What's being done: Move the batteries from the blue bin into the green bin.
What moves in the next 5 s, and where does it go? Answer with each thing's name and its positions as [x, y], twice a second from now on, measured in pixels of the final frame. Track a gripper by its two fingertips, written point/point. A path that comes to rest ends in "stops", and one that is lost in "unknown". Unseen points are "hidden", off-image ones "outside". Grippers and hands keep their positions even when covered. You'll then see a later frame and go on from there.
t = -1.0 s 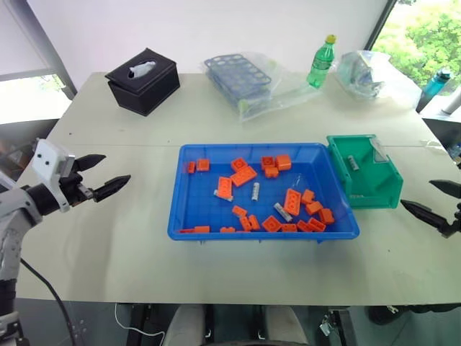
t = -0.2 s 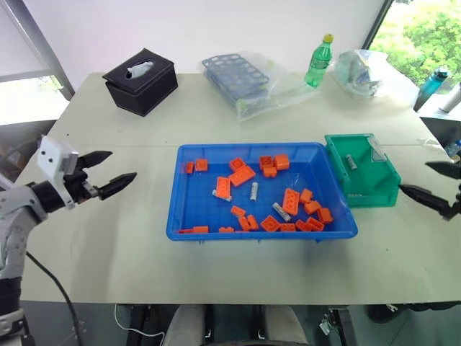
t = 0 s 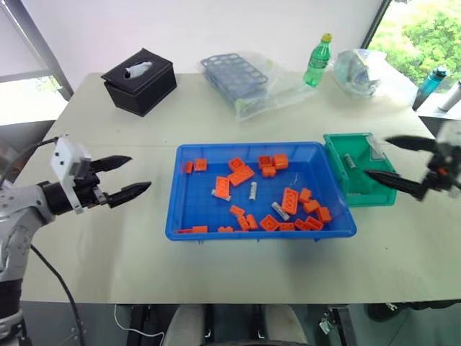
white battery: [222, 195] [222, 195] [222, 195] [222, 195] [222, 195] hidden [222, 195] [220, 200] [251, 141] [364, 154] hidden
long orange brick: [224, 187] [224, 187] [224, 187] [224, 187] [220, 174] [199, 172] stops
left gripper: [132, 158]/[151, 183] [156, 158]/[171, 188] [175, 172]/[184, 206] [187, 172]/[195, 208] [186, 178]/[194, 212] [189, 179]/[197, 213] [188, 178]/[197, 212] [192, 173]/[200, 207] [193, 172]/[201, 206] [199, 167]/[207, 201] [201, 168]/[209, 201]
right gripper: [384, 139]/[363, 171] [244, 158]/[243, 196] [220, 171]/[215, 206] [220, 177]/[216, 203] [225, 179]/[215, 188] [202, 169]/[199, 186] [215, 177]/[209, 194] [218, 195]/[215, 202] [248, 136]/[243, 142] [362, 151]/[357, 154] [305, 137]/[285, 154]

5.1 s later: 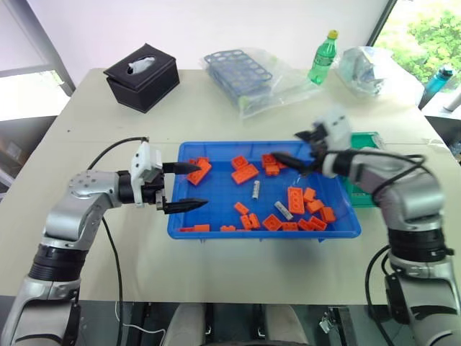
white battery: [255, 191] [255, 191] [258, 191] [281, 179] [327, 151] [364, 141] hidden [358, 188] [358, 187] [360, 187] [362, 187]
long orange brick: [295, 200] [295, 200] hidden hidden hidden [295, 200] [295, 200] [299, 201] [304, 203] [306, 203] [308, 203]
left gripper: [201, 168]/[209, 201] [199, 172]/[207, 206] [197, 174]/[205, 207] [198, 172]/[206, 206] [200, 171]/[208, 205] [204, 172]/[211, 206] [210, 170]/[217, 204] [211, 169]/[219, 203] [212, 169]/[219, 203] [213, 168]/[221, 202] [215, 168]/[223, 201]
right gripper: [294, 134]/[271, 154] [262, 173]/[244, 192] [259, 183]/[241, 199] [284, 176]/[267, 187] [330, 151]/[319, 158] [356, 152]/[348, 157] [308, 182]/[296, 198] [289, 195]/[277, 213] [293, 194]/[281, 211] [327, 176]/[312, 188] [360, 157]/[343, 166]

